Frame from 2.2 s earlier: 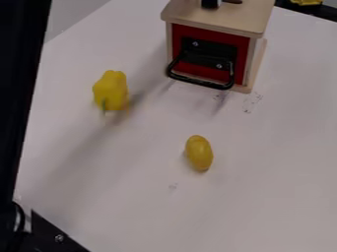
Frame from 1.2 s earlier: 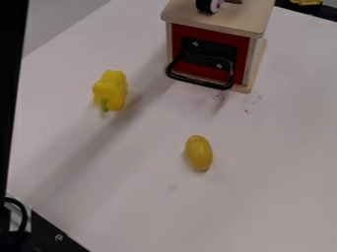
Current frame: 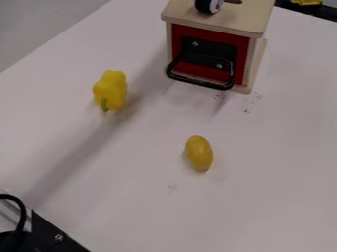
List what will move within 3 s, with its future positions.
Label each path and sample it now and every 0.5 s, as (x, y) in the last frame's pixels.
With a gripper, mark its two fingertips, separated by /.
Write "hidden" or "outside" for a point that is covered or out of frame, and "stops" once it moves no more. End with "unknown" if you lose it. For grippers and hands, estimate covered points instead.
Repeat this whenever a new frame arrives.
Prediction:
black sushi roll: (209, 4) (209, 4) (208, 3) (204, 2) (207, 22) (231, 74) (255, 125)
black robot gripper: outside outside outside (180, 9)/(214, 13) (191, 29)/(216, 33) (214, 81)/(240, 88) (236, 132)/(264, 143)

